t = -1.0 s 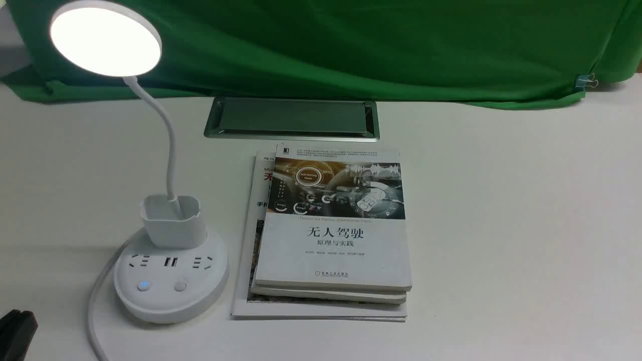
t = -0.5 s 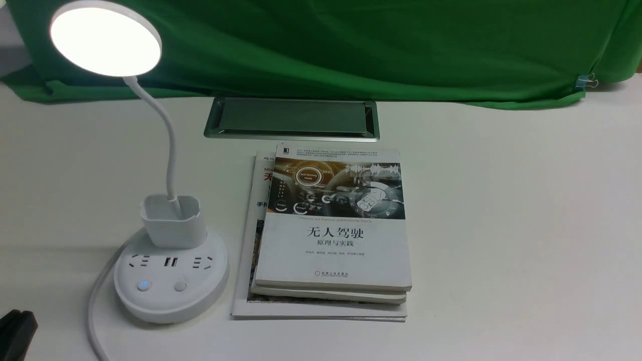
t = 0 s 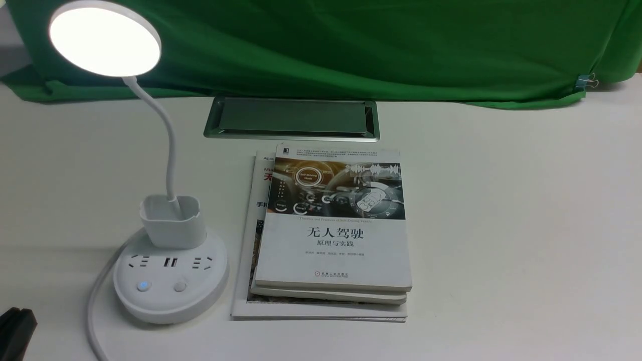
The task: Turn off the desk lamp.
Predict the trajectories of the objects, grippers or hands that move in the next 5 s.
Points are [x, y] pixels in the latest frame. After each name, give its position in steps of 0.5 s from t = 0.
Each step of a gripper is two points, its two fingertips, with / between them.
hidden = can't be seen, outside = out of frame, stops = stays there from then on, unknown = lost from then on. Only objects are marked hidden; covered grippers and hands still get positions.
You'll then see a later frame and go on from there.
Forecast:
robot's left gripper: [12, 319]/[15, 320] outside outside [86, 252]/[88, 252] [166, 284]/[168, 284] [191, 281]/[193, 282] [188, 255]/[189, 256] [185, 272]/[187, 272] [149, 211]/[151, 211] [45, 225]/[46, 225] [12, 221]/[14, 221]

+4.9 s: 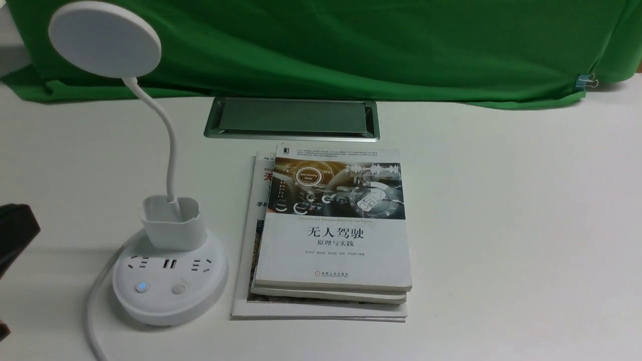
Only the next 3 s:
robot's left gripper: [12, 221]/[14, 221] outside [1, 315]/[3, 315] [4, 320]/[6, 320] stops

